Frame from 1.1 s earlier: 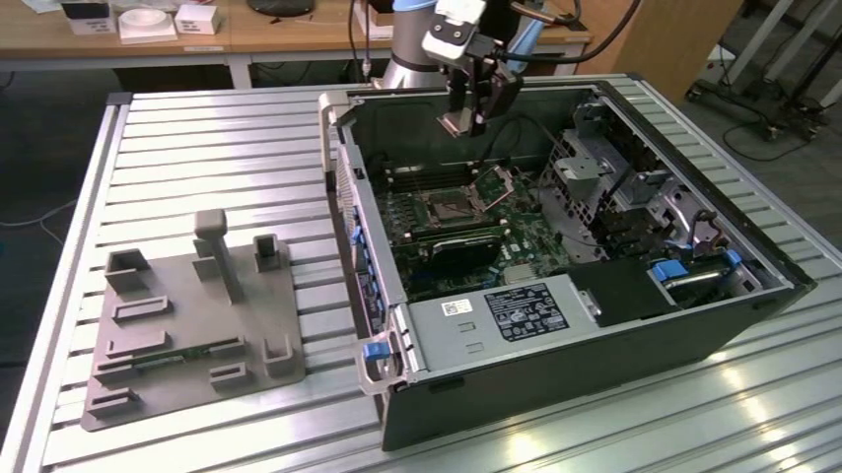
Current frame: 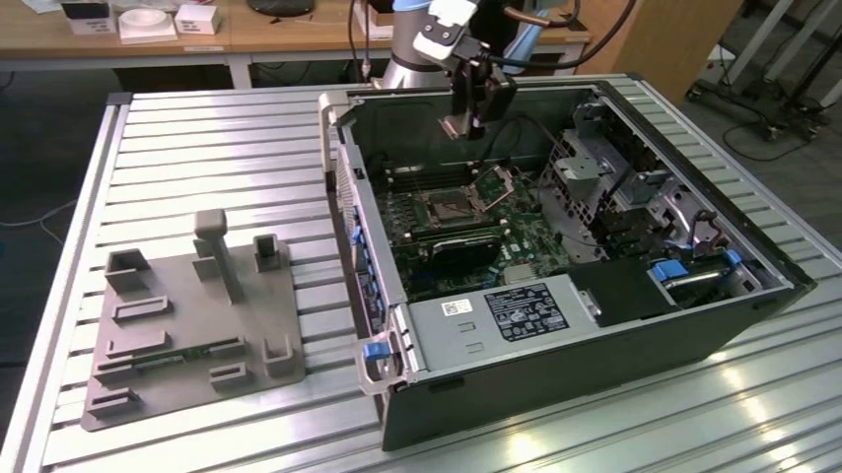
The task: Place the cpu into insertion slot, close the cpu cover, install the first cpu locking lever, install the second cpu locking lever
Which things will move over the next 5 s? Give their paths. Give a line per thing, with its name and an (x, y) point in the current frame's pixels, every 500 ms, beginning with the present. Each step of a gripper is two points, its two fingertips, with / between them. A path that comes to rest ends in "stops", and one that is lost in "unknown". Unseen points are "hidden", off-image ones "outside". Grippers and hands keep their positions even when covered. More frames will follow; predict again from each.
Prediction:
square silver CPU: (459, 126) (460, 128) (461, 130) (461, 132) (461, 134) (459, 138) (457, 142) (456, 146) (455, 151) (456, 156) (457, 160)
gripper: (475, 145)/(461, 124) (475, 146)/(462, 125) (475, 146)/(462, 125) (477, 147)/(464, 126) (477, 154)/(466, 133) (476, 160)/(465, 138) (472, 164)/(461, 142) (468, 166)/(457, 144) (467, 170)/(457, 148) (469, 174)/(458, 153) (470, 178)/(459, 157)

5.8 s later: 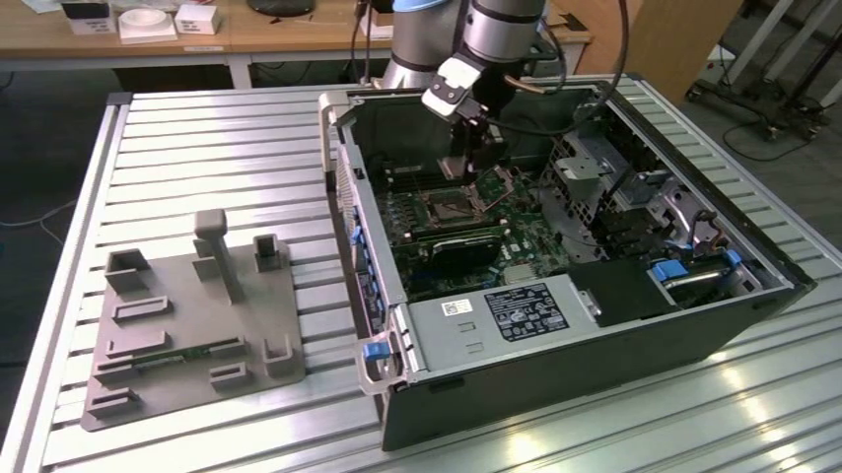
square silver CPU: (459, 167) (459, 171) (458, 174) (457, 178) (454, 182) (453, 187) (453, 191) stops
gripper: (469, 185)/(458, 164) (469, 188)/(458, 168) (468, 192)/(458, 171) (467, 194)/(456, 174) (465, 198)/(455, 177) (464, 202)/(454, 182) (463, 207)/(453, 186) stops

